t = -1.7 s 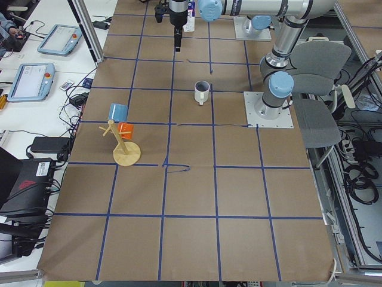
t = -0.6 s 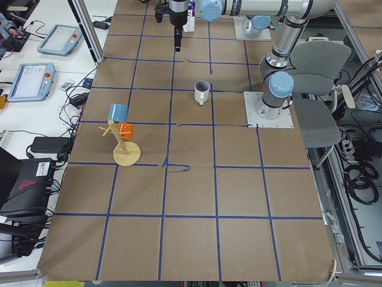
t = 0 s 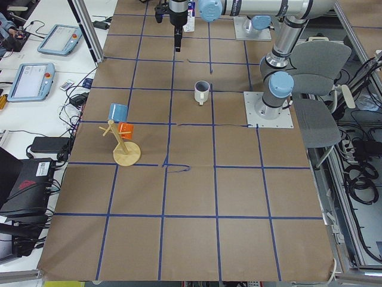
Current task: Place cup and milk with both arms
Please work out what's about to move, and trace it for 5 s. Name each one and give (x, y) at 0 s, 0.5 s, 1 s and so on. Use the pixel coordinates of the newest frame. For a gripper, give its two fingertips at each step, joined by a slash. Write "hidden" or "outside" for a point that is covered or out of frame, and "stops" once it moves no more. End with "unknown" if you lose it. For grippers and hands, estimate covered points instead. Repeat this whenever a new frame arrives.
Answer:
robot's left gripper: (178, 53)/(179, 41) (178, 53)/(179, 41) (178, 53)/(179, 41) (178, 53)/(179, 41) (179, 53)/(179, 41) (185, 59)/(186, 47) (193, 75)/(193, 63) (198, 89)/(198, 77) (199, 90)/(199, 81) (199, 89)/(199, 79) (202, 89)/(199, 79)
robot's right gripper: outside outside outside outside outside outside (186, 6)/outside (188, 9)/(187, 2) (190, 9)/(189, 3) stops

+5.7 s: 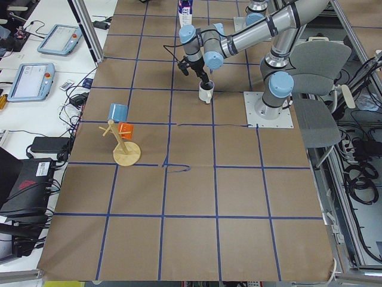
white mug: (206, 91) (206, 91) (205, 88) (200, 77) (201, 55) (205, 55) (209, 56) stops
blue and white milk carton: (186, 12) (185, 11) (183, 10) (182, 9) (181, 10) (182, 12) (183, 14) (188, 19) (195, 27) (200, 33) (206, 39)
robot's left gripper: (206, 87)/(199, 78) (207, 86)/(200, 79) (204, 84)/(203, 84) (196, 70)/(196, 69) (196, 50)/(195, 50) (203, 48)/(203, 48) (207, 51)/(204, 49) (197, 49)/(187, 43) (186, 50)/(182, 40) (183, 56)/(185, 44) (183, 57)/(185, 45)
robot's right gripper: (187, 6)/(187, 3) (187, 5)/(187, 2) (185, 3)/(185, 0) (184, 3)/outside (183, 2)/outside (182, 3)/(182, 0) (184, 8)/(184, 5) (190, 11)/(190, 8) (197, 20)/(198, 17) (205, 29)/(205, 26) (207, 31)/(208, 27)

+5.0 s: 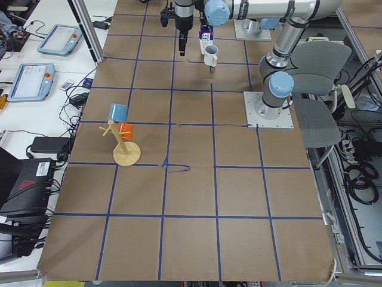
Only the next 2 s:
robot's left gripper: (183, 57)/(185, 45) (183, 52)/(185, 41) (183, 46)/(185, 34) (183, 46)/(183, 34) (183, 46)/(182, 34)
robot's right gripper: (207, 31)/(208, 27) (209, 32)/(209, 29) (208, 32)/(209, 25) (199, 23)/(201, 15) (188, 5)/outside

